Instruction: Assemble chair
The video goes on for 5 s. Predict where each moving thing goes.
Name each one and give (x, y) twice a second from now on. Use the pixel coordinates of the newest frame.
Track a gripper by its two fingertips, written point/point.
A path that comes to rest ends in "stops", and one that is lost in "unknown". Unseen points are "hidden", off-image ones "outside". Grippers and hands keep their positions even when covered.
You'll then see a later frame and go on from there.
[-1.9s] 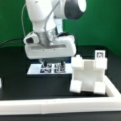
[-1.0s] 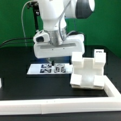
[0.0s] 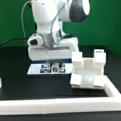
white cube nut with marker tags: (55, 69) (57, 66) (59, 61) (67, 48) (71, 42) (77, 45) (79, 51) (81, 60) (83, 52) (81, 48) (79, 54)
white chair assembly: (88, 70) (88, 70) (88, 70) (88, 70) (88, 70) (88, 70) (88, 72) (90, 75) stops
gripper: (52, 68)/(61, 67) (52, 67)/(59, 66) (54, 64)/(61, 63) (62, 49)/(69, 48) (67, 42)/(75, 41) (73, 45)/(82, 44) (73, 50)/(82, 49) (74, 60)/(83, 59) (77, 54)/(87, 53) (75, 48)/(84, 47) (74, 54)/(82, 52)

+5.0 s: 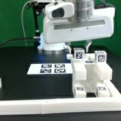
white cube nut with marker tags: (79, 54) (79, 55) (78, 56) (78, 56) (78, 56) (78, 56) (78, 56) (79, 56) (79, 57) stops
gripper: (74, 54)/(82, 52) (74, 55)/(83, 54) (74, 56)/(83, 54) (67, 56)/(88, 53) (65, 55)/(87, 53) (66, 56)/(88, 54) (71, 56)/(85, 54) (75, 55)/(84, 55) (77, 55)/(82, 56) (75, 54)/(86, 56) (69, 56)/(90, 55)

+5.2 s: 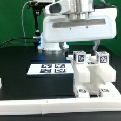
white cube nut with marker tags: (80, 57) (79, 57) (82, 56) (82, 57) (80, 57) (79, 57) (78, 56) (77, 54) (77, 54) (77, 54) (79, 53)
white chair assembly: (92, 76) (92, 76) (93, 76) (94, 76) (92, 76) (91, 76) (90, 75) (90, 73) stops
gripper: (69, 57)/(91, 56) (75, 57)/(85, 56) (77, 55)/(84, 56) (78, 55)/(81, 57) (77, 55)/(82, 57) (74, 55)/(92, 56) (72, 60)/(94, 58) (69, 63)/(89, 59) (71, 54)/(92, 50) (74, 55)/(96, 52) (78, 57)/(100, 54)

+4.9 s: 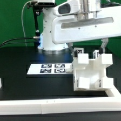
white cube nut with marker tags: (79, 53) (80, 53) (80, 56) (80, 59) (81, 58) (81, 58) (81, 58) (83, 57) (73, 54) stops
white chair assembly: (90, 72) (91, 75) (92, 76) (93, 76) (93, 76) (93, 76) (93, 76) (94, 76) (86, 71) stops
gripper: (78, 57)/(99, 54) (78, 62)/(100, 59) (77, 67)/(99, 64) (78, 72)/(102, 69) (77, 70)/(101, 67) (75, 51)/(97, 48) (64, 54)/(85, 51) (68, 56)/(90, 54) (70, 57)/(91, 54) (71, 56)/(93, 53) (79, 54)/(100, 51)

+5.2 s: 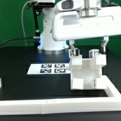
white cube nut with marker tags: (74, 53) (76, 55) (76, 56) (76, 56) (76, 56) (76, 56) (76, 56) (76, 56) (77, 56) (79, 57) (79, 57)
white chair assembly: (87, 72) (88, 76) (88, 76) (88, 76) (88, 75) (88, 75) (88, 75) (88, 75) (89, 75) (91, 75) (91, 75)
gripper: (78, 56)/(100, 53) (79, 66)/(102, 63) (77, 70)/(100, 68) (70, 56)/(94, 54) (66, 48)/(89, 45) (67, 51)/(88, 49) (70, 53)/(90, 50) (67, 58)/(86, 54) (72, 56)/(81, 55) (75, 56)/(84, 56) (76, 56)/(83, 57)

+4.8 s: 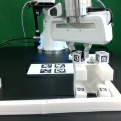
gripper: (76, 56)/(84, 57) (78, 56)/(83, 58) (69, 57)/(88, 57) (69, 59)/(90, 58) (75, 60)/(84, 59) (78, 59)/(86, 59) (78, 59)/(84, 60) (77, 59)/(85, 62) (73, 59)/(93, 59) (70, 60)/(92, 59) (76, 59)/(86, 59)

